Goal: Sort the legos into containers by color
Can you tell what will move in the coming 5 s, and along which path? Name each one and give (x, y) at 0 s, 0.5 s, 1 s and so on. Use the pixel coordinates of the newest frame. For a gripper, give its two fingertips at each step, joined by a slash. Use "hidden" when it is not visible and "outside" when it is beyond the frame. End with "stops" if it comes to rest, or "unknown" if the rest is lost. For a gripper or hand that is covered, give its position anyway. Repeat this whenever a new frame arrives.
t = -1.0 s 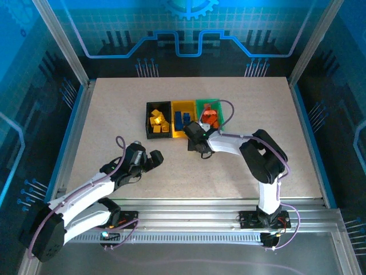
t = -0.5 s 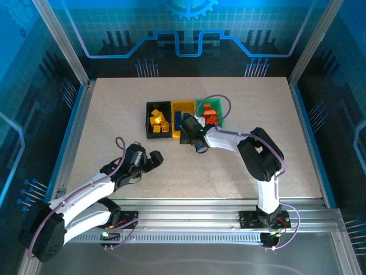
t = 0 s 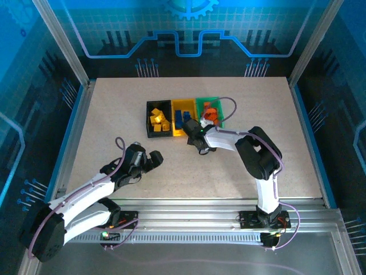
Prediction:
blue lego brick: hidden (203, 150) (205, 150) hidden (180, 120) (180, 118) (180, 118) (180, 118) (180, 118) hidden hidden
blue lego brick: hidden hidden hidden hidden (204, 139) (204, 139) hidden hidden hidden hidden (191, 121)
robot's right gripper: (196, 139)/(212, 143) (198, 144)/(213, 145) (201, 146)/(211, 147) (199, 139)/(208, 140) (179, 112)/(190, 112) (185, 116)/(201, 116) (196, 143)/(211, 142) (200, 139)/(210, 138) (203, 145)/(209, 144) (179, 117)/(186, 116) (179, 111)/(194, 110)

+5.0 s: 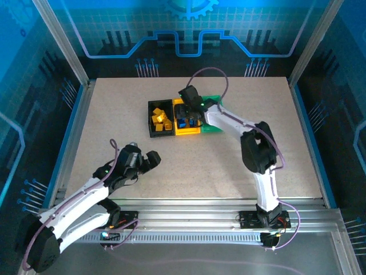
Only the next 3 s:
robot's left gripper: (141, 167)/(157, 158) (129, 147)/(146, 137) (106, 132)/(127, 126) (114, 129)/(134, 126) stops
robot's right gripper: (179, 111)/(194, 111) (202, 121)/(222, 121) (225, 127)/(245, 133) (247, 128)/(268, 134) (244, 132)/(264, 133) (239, 130)/(258, 129) (239, 130)/(258, 128)

